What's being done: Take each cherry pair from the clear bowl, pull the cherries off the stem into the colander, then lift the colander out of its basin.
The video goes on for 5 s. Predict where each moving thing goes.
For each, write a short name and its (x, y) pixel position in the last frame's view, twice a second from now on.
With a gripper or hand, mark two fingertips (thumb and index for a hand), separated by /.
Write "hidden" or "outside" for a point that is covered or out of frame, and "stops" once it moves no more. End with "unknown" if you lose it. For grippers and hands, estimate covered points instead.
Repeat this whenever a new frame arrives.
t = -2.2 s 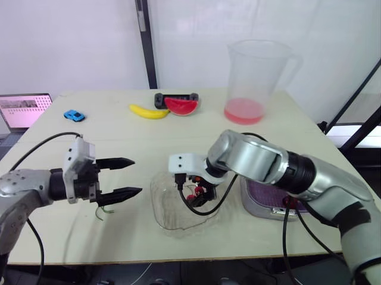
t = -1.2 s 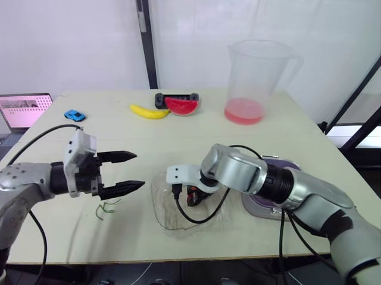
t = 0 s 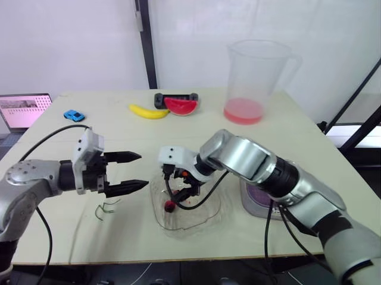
red cherry: (177, 194) (179, 194) (180, 195) (185, 165) (193, 135) (194, 130) (190, 125) (190, 125) (182, 122) (187, 135) (195, 148)
red cherry: (170, 206) (170, 207) (171, 208) (174, 178) (181, 145) (184, 137) (178, 132) (178, 131) (169, 128) (173, 138) (179, 150)
green forked cherry stem: (167, 193) (168, 193) (168, 193) (174, 162) (183, 128) (188, 120) (186, 114) (186, 113) (177, 110) (184, 122) (193, 134)
left gripper: (142, 156)/(149, 182) (142, 157)/(150, 183) (143, 158)/(151, 183) (137, 134)/(149, 152) (138, 109)/(152, 121) (156, 104)/(168, 114) (173, 99)/(186, 105) (184, 101)/(189, 103) (180, 99)/(182, 100) (188, 111)/(190, 113) (198, 124)/(200, 126)
right gripper: (178, 188)/(173, 200) (179, 189)/(176, 200) (181, 190)/(179, 201) (187, 159)/(184, 171) (195, 128)/(190, 141) (196, 125)/(190, 136) (193, 120)/(186, 131) (192, 119)/(185, 131) (214, 114)/(195, 133) (208, 126)/(192, 146) (197, 139)/(186, 157)

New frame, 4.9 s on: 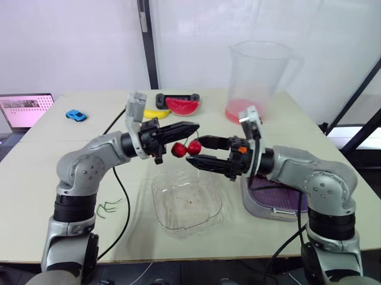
red cherry: (195, 148) (196, 147) (198, 148) (215, 167) (267, 161) (274, 191) (268, 190) (267, 192) (265, 194) stops
red cherry: (179, 150) (180, 151) (180, 151) (182, 153) (180, 154) (177, 154) (178, 151) (183, 150) (183, 155) (191, 175) (243, 168)
right gripper: (197, 139)/(186, 159) (197, 141)/(185, 153) (196, 144)/(188, 153) (214, 164)/(206, 173) (266, 156)/(260, 166) (270, 170)/(269, 187) (238, 136)/(235, 157) (188, 142)/(182, 160) (184, 149)/(177, 158) (192, 168)/(185, 178) (242, 162)/(236, 171)
human hand: outside outside outside outside (9, 144)/(17, 146) outside outside outside outside outside (10, 139)/(17, 131)

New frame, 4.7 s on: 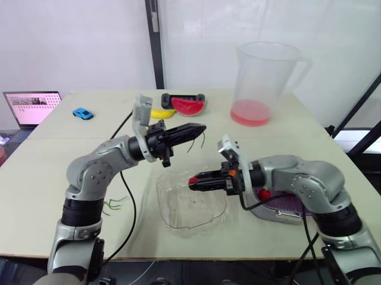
red cherry: (195, 183) (274, 158) (272, 182) (266, 192) (261, 192) (260, 192) stops
green forked cherry stem: (197, 139) (187, 141) (184, 144) (164, 149) (124, 178) (101, 197) stops
left gripper: (204, 125)/(207, 127) (193, 127)/(196, 129) (191, 130)/(193, 133) (170, 137)/(172, 139) (129, 166)/(131, 168) (99, 184)/(108, 186) (127, 166)/(134, 178) (167, 143)/(168, 166) (188, 142)/(185, 164) (175, 151)/(176, 171) (168, 152)/(171, 172)
right gripper: (195, 176)/(189, 186) (274, 153)/(267, 161) (279, 164)/(275, 182) (256, 147)/(258, 171) (229, 140)/(235, 164) (225, 142)/(232, 166) (251, 150)/(251, 173) (283, 161)/(274, 183) (348, 186)/(327, 204) (308, 195)/(301, 225) (284, 204)/(283, 227)
human hand: outside (10, 139)/(17, 131) (10, 140)/(18, 133) outside outside outside outside (7, 141)/(18, 134) (8, 148)/(17, 144) (8, 149)/(18, 144) (10, 145)/(21, 142)

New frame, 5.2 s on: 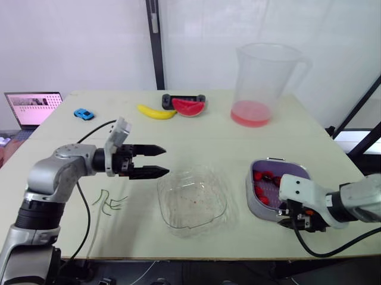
red cherry: (262, 201) (264, 199) (269, 195) (275, 191) (281, 174) (283, 172) (284, 173) (283, 172) (279, 165) (250, 161) (227, 158)
red cherry: (258, 192) (261, 192) (269, 190) (278, 188) (283, 170) (285, 169) (286, 168) (285, 167) (281, 160) (249, 156) (224, 152)
purple colander: (283, 188) (285, 189) (285, 185) (286, 181) (289, 164) (289, 162) (290, 163) (288, 161) (283, 154) (247, 152) (220, 150)
red cherry: (257, 176) (260, 177) (273, 174) (286, 172) (290, 154) (291, 154) (292, 155) (290, 152) (283, 145) (246, 143) (216, 142)
dark red cherry: (268, 176) (270, 178) (274, 178) (277, 178) (281, 162) (283, 161) (284, 162) (284, 161) (280, 155) (248, 152) (223, 151)
red cherry: (279, 182) (281, 182) hidden hidden (302, 163) (302, 163) (304, 164) (302, 161) (296, 153) (257, 148) (226, 144)
red cherry: hidden hidden hidden hidden (303, 177) (303, 178) (304, 179) (303, 178) (299, 170) (264, 163) (236, 158)
left gripper: (167, 151)/(170, 171) (170, 148)/(173, 169) (172, 149)/(175, 170) (174, 149)/(176, 170) (177, 147)/(179, 169) (177, 147)/(179, 168) (177, 147)/(178, 168) (174, 148)/(176, 169) (160, 149)/(165, 170) (136, 161)/(149, 180) (118, 168)/(137, 186)
right gripper: (279, 207)/(277, 223) (282, 211)/(280, 219) (281, 207)/(279, 213) (280, 202)/(278, 207) (292, 187)/(289, 194) (292, 185)/(290, 192) (293, 185)/(290, 193) (293, 185)/(290, 193) (289, 176)/(287, 184) (256, 167)/(256, 177) (230, 151)/(232, 164)

